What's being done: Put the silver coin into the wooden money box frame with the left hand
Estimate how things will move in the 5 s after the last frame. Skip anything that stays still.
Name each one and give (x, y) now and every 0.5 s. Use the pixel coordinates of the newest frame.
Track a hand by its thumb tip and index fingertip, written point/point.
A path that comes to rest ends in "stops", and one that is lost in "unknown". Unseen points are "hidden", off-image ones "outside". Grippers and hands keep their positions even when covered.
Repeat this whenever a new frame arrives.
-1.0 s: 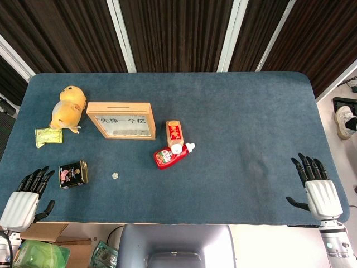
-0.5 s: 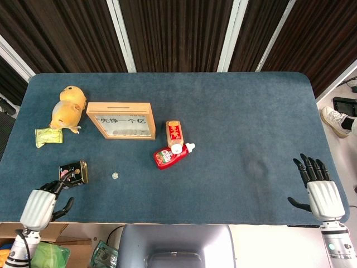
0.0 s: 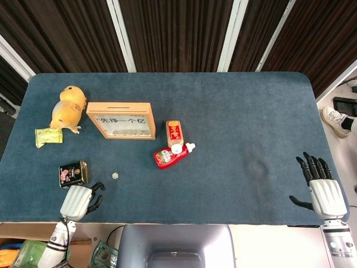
left hand: (101, 195)/(104, 189) (110, 184)/(113, 176) (112, 182)/(114, 173) (113, 180)/(115, 173) (114, 180)/(115, 173) (114, 179)/(115, 173) (114, 179)/(115, 173) (114, 178)/(115, 173) (114, 178)/(114, 172) stops

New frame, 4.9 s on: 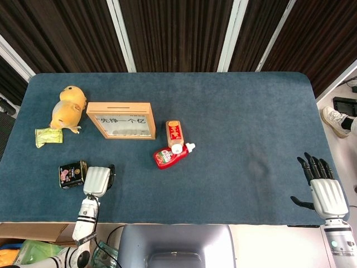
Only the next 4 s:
silver coin: (113, 175) (112, 171) (84, 120) (104, 100) (118, 100) (121, 103) (120, 106) (119, 107) (122, 132)
left hand: (113, 176)/(113, 173) (112, 172)/(113, 169) (83, 121)/(82, 118) (104, 101)/(103, 98) (117, 102)/(118, 98) (120, 105)/(120, 101) (119, 106)/(119, 103) (119, 107)/(119, 104) (118, 108)/(120, 97)
right hand: (291, 197)/(297, 157) (291, 197)/(298, 157) (292, 195)/(301, 155) (293, 193)/(302, 152) (296, 191)/(306, 151) stops

